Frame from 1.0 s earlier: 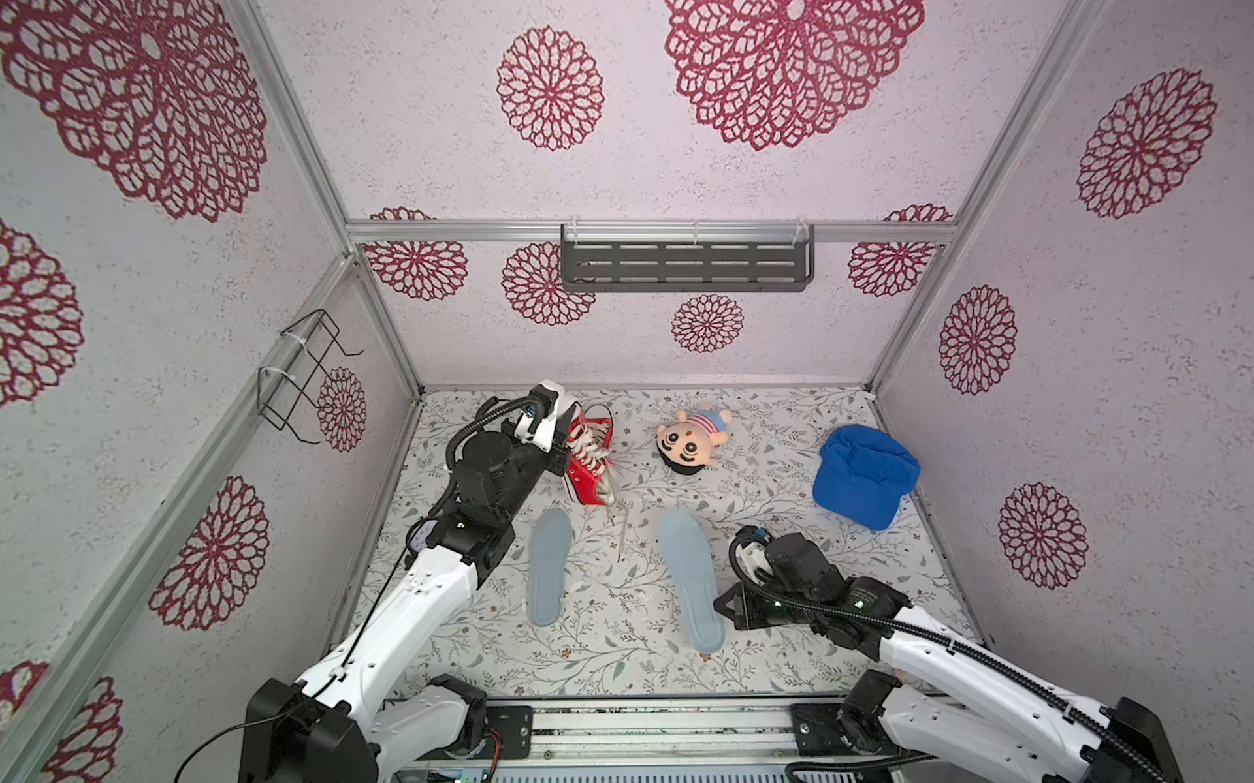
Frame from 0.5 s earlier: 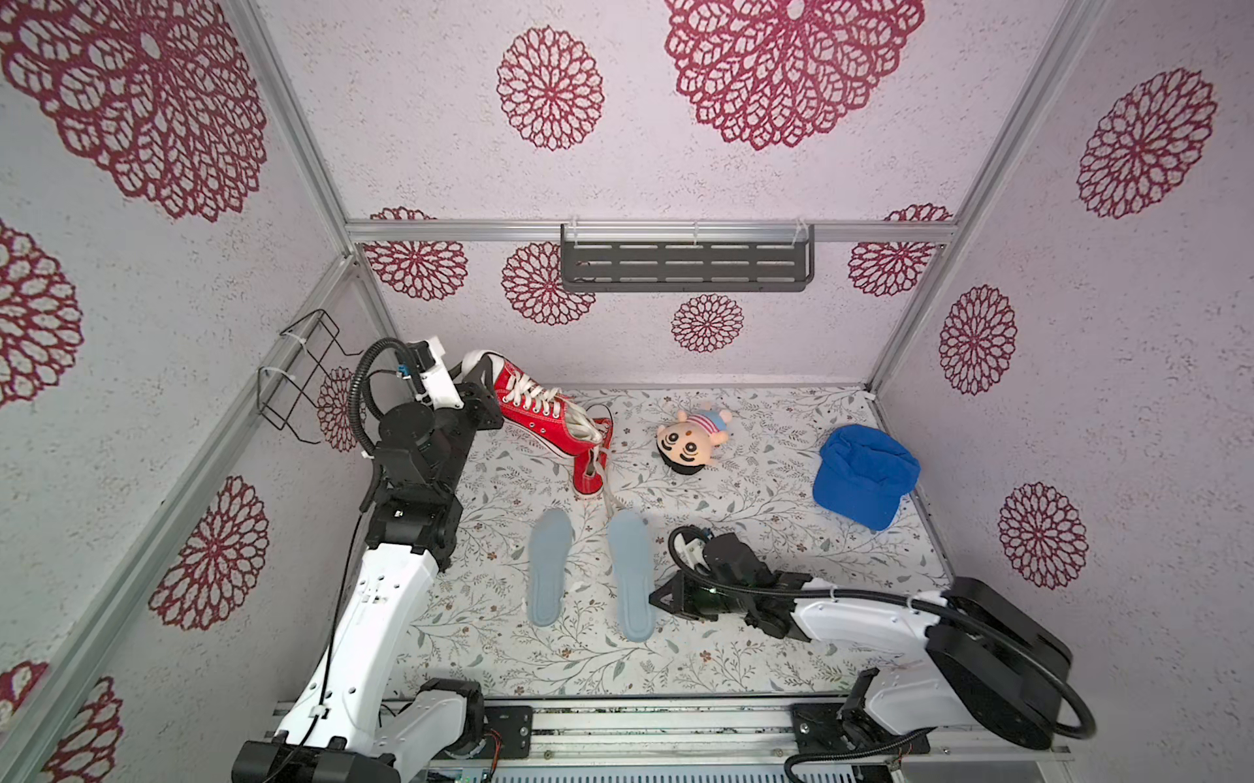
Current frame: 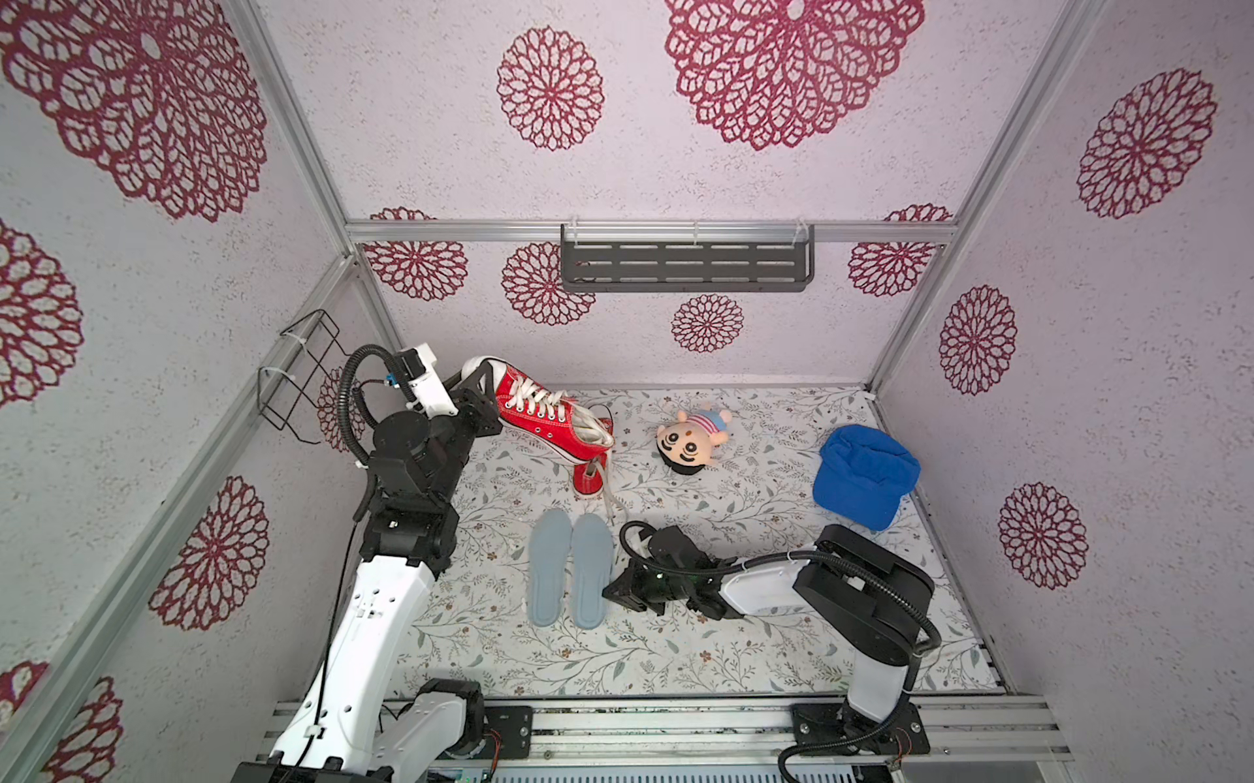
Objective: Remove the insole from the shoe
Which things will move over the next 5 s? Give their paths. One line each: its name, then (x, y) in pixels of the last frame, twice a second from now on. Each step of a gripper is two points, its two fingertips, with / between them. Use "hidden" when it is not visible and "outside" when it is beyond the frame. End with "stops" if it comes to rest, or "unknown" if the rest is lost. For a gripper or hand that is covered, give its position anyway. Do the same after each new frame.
red canvas sneaker: (541, 411) (555, 433) (591, 493) (615, 525) (631, 462) (629, 455) (629, 452) stops
robot's left gripper: (471, 368)/(486, 365) (497, 381)/(512, 381) (582, 445)/(590, 454) (590, 440)/(604, 458) (472, 430)/(529, 446) (468, 460)/(525, 468) (473, 460)/(529, 468) (457, 474)/(511, 465) (417, 510)/(469, 488) stops
robot's right gripper: (603, 594)/(604, 595) (628, 564)/(659, 574) (652, 507)/(668, 491) (626, 501)/(626, 500) (645, 451)/(648, 452) (642, 442)/(647, 445) (633, 422)/(662, 437) (665, 405)/(706, 409) (804, 498)/(855, 507) (805, 505)/(855, 513) (805, 494)/(854, 498)

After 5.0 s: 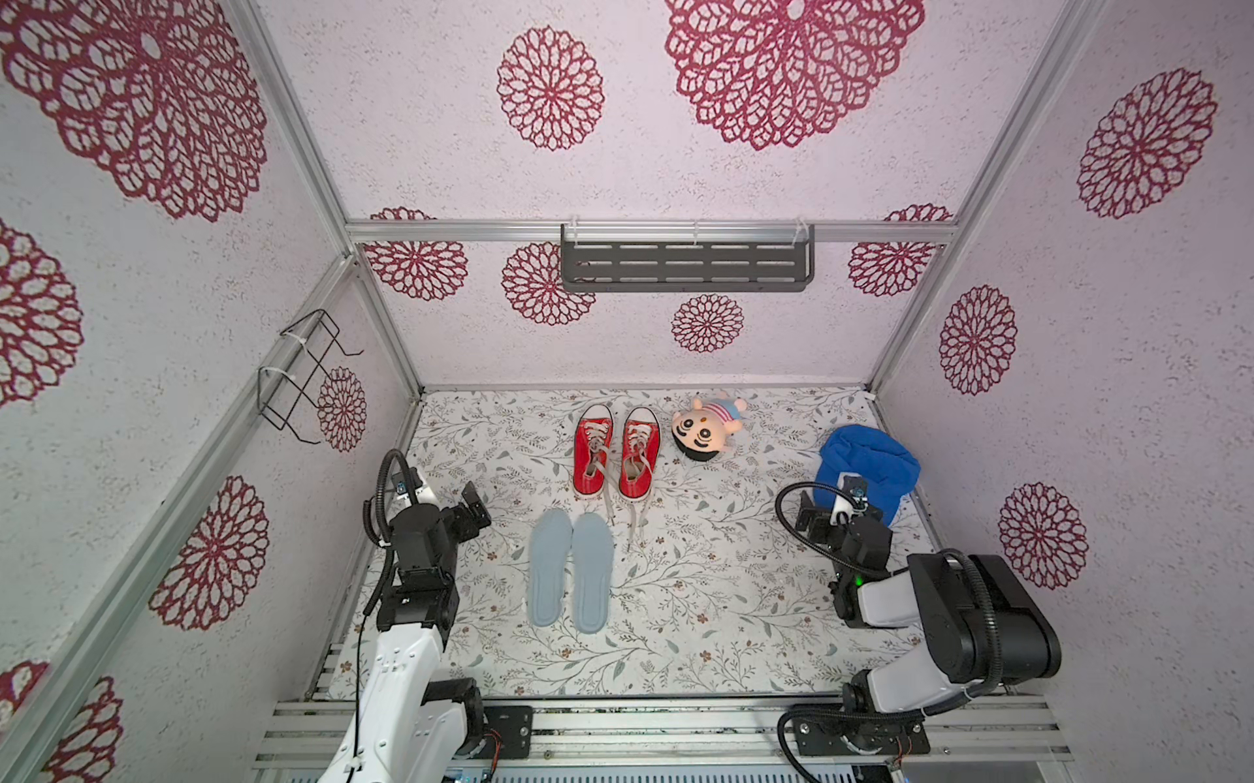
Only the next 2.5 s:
robot's left gripper: (419, 506)/(470, 486) (421, 510)/(471, 490) (435, 515)/(485, 502) (441, 497)/(490, 489) (432, 481)/(481, 471) (433, 483)/(481, 472)

